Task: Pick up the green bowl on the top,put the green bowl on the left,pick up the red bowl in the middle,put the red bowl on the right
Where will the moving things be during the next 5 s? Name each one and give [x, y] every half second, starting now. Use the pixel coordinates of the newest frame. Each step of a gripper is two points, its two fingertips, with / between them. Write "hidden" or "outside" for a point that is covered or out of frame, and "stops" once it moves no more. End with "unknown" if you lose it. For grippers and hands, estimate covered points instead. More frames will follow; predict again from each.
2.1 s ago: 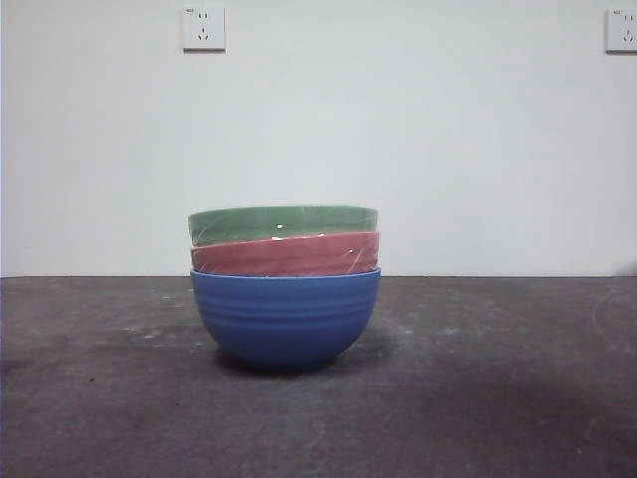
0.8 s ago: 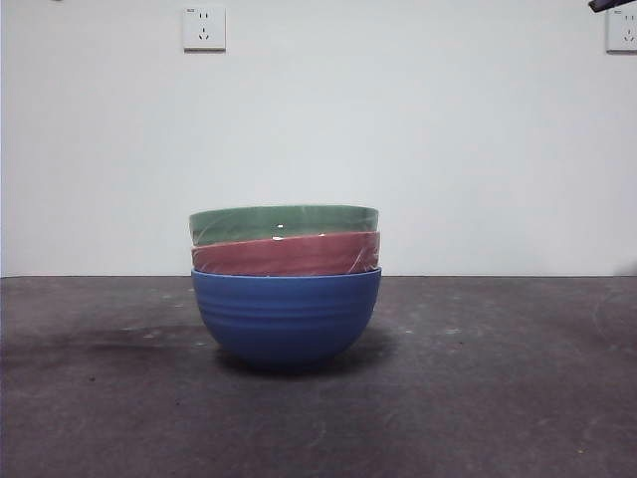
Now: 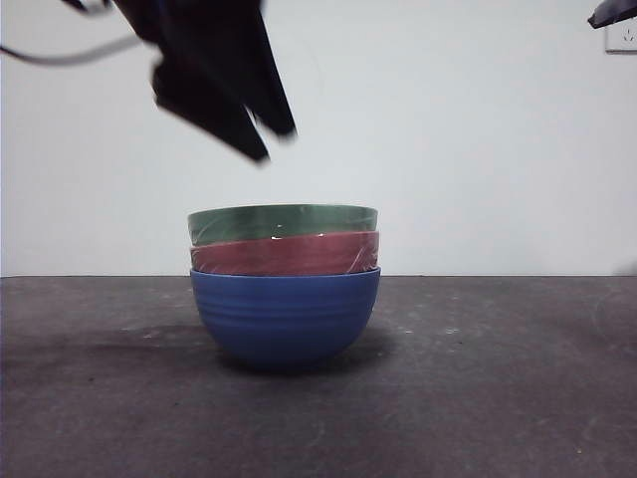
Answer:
green bowl: [285, 258] [284, 258] [264, 236] [229, 112] [135, 169] [42, 322] [55, 342] [62, 348] stops
red bowl: [287, 286] [286, 286] [269, 276] [279, 286] [278, 287] [278, 287] [278, 287] [278, 287] [279, 287] [288, 284] [347, 204]
blue bowl: [286, 318] [285, 318] [270, 311] [278, 320] [277, 321] [277, 321] [277, 321] [277, 321] [278, 321] [288, 319] [296, 316]
left gripper: [291, 136]/[264, 161] [299, 236]/[273, 237] [295, 216]/[286, 211] [267, 86]/[259, 82] [180, 141]/[171, 136] [91, 295]/[81, 288] [115, 178]/[77, 190] [131, 47]/[67, 78] outside outside outside
right gripper: [567, 0]/[591, 25] [567, 0]/[590, 27] [566, 0]/[589, 31] [566, 0]/[589, 32] [566, 0]/[589, 33] [565, 0]/[588, 33] [496, 0]/[522, 31] [361, 76]/[393, 97] [258, 223]/[287, 224] [250, 257]/[266, 248] [292, 164]/[303, 158]

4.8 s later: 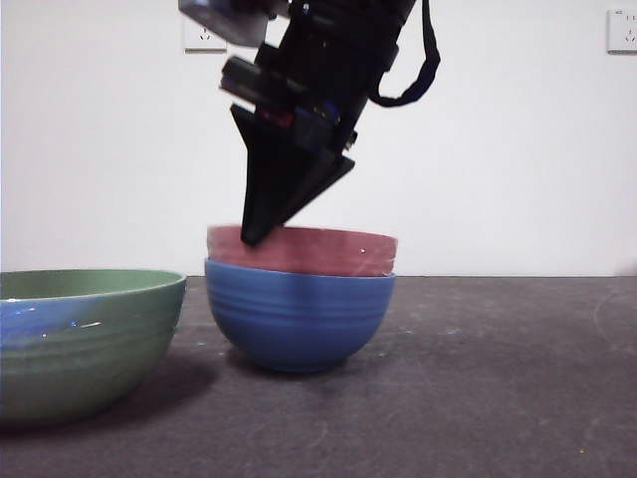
red bowl: [301, 280] [427, 79] [540, 246] [506, 317] stops
right gripper: [248, 244]/[259, 238] [369, 33]/[378, 27] [463, 203]/[473, 198] [432, 234]/[447, 232] [463, 32]/[480, 38] outside outside outside outside outside outside

